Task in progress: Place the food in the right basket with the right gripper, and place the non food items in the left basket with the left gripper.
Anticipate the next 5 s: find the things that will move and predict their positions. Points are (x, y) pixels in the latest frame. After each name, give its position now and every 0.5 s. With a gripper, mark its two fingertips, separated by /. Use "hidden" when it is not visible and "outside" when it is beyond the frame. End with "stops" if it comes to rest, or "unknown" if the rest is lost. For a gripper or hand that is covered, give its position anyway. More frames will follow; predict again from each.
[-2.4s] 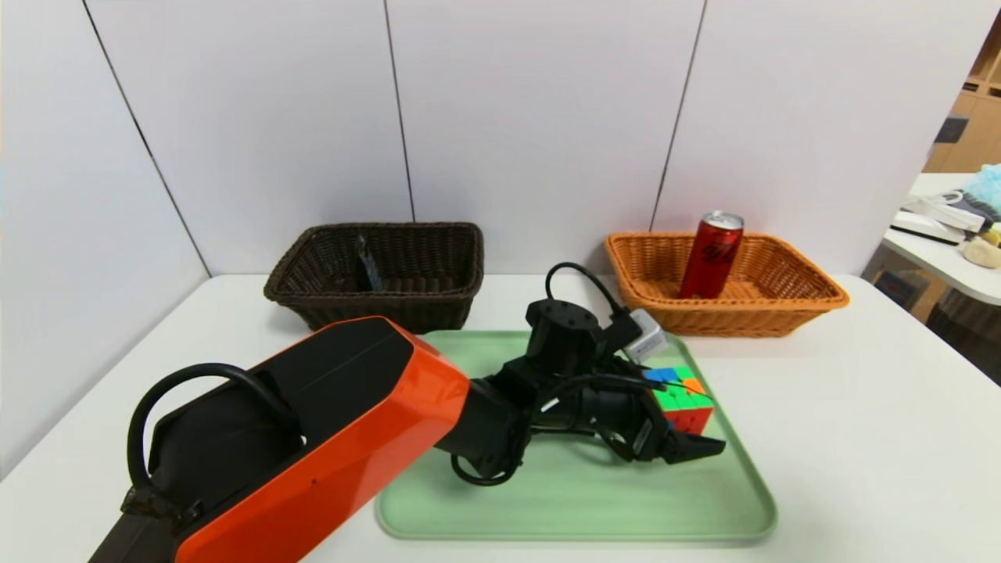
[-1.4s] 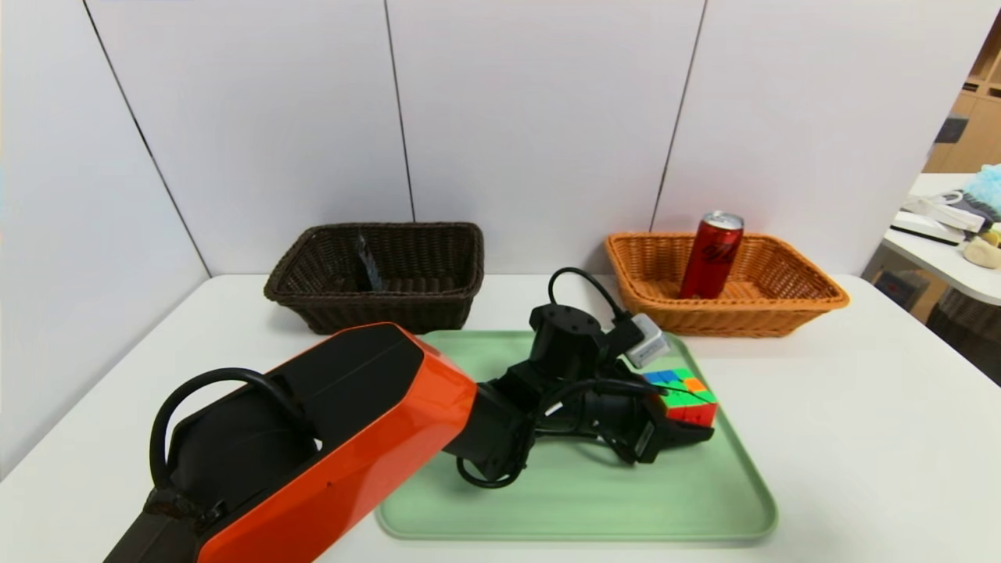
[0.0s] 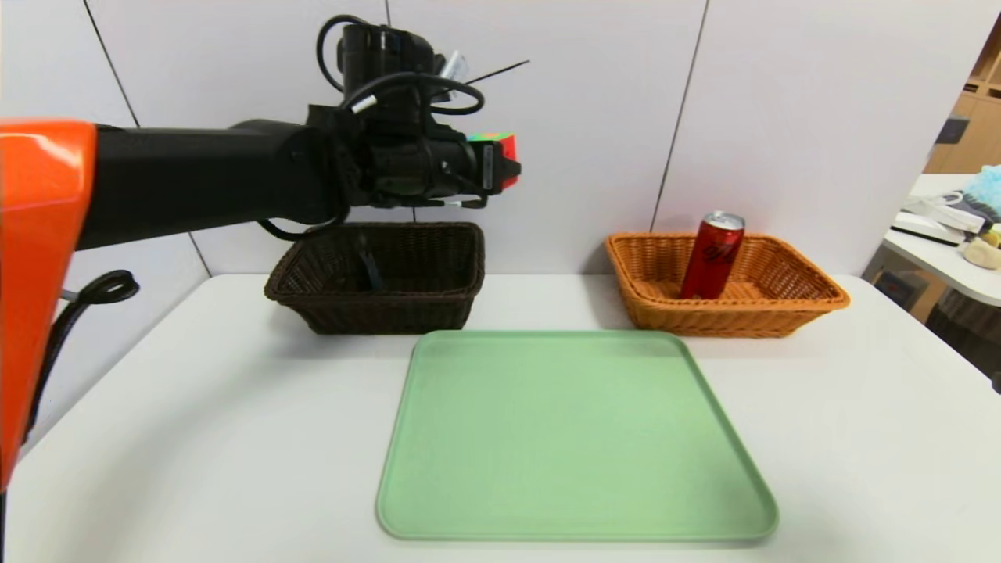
multicolored puzzle cube: (490, 163) (401, 185) (402, 213) (411, 247) (415, 263) (420, 278) stops
black tube: (369, 269) (369, 269) (369, 269) (364, 270) (339, 275) (315, 280) stops
robot's left gripper: (486, 164)/(523, 165) (385, 180)/(422, 185) (385, 210)/(420, 216) (399, 244)/(431, 250) (404, 263)/(435, 269) (406, 282)/(436, 289) (408, 273)/(439, 279) (402, 260)/(434, 264) (395, 261)/(428, 258) stops

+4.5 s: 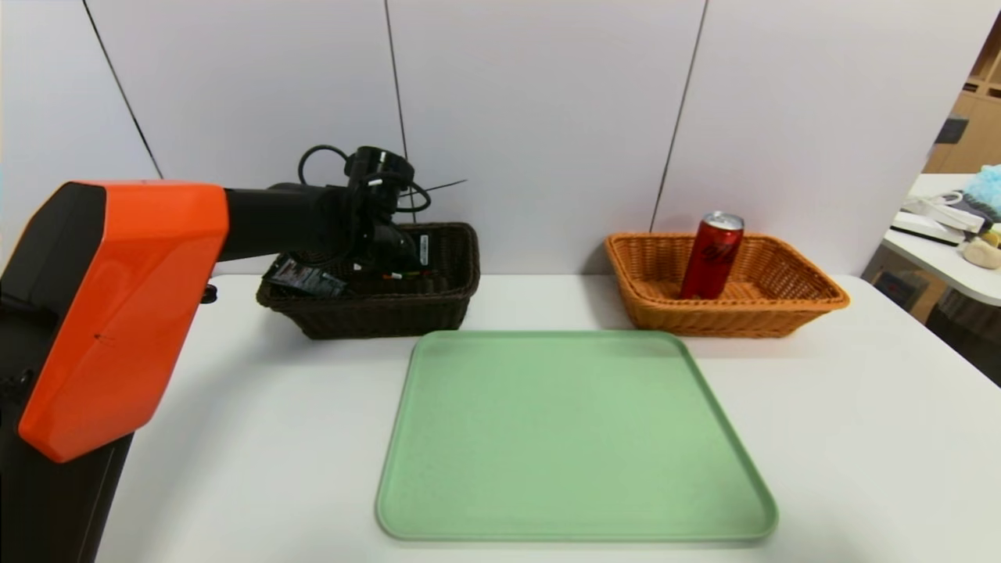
robot's left gripper: (395, 260)/(428, 258) (388, 260)/(436, 257) (364, 200)/(422, 205) (329, 151)/(391, 162) (241, 193)/(320, 209) (92, 248)/(198, 262) outside/(92, 300) outside/(47, 390) outside/(1, 531) outside outside
robot's right gripper: outside outside outside outside (959, 412)/outside (931, 413)/outside (937, 411)/outside (973, 429)/outside outside outside outside

